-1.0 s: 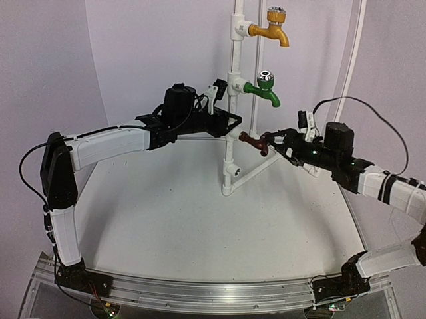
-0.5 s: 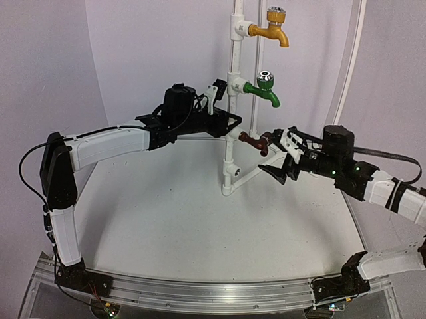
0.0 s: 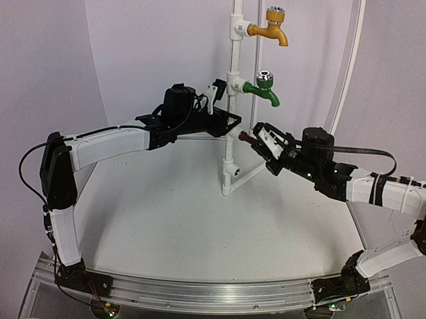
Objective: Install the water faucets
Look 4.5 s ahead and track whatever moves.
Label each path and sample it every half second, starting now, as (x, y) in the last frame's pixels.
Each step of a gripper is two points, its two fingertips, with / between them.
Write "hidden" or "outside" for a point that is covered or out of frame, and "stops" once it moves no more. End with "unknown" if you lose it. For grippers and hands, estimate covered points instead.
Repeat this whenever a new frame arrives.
left gripper: (242, 120)/(239, 118) (241, 120)/(238, 118) (240, 120)/(238, 118) (240, 120)/(238, 118) (240, 120)/(238, 118) (240, 120)/(237, 118) (239, 119)/(236, 117) (237, 121)/(235, 119) (223, 117)/(221, 115) (190, 86)/(188, 83)
right gripper: (252, 146)/(260, 138) (254, 140)/(257, 138) (257, 135)/(270, 131) (261, 162)/(270, 132) (253, 151)/(257, 136) (250, 147)/(258, 138) (247, 148)/(256, 141) (250, 150)/(263, 144) (283, 143)/(302, 137) (329, 115)/(341, 111)

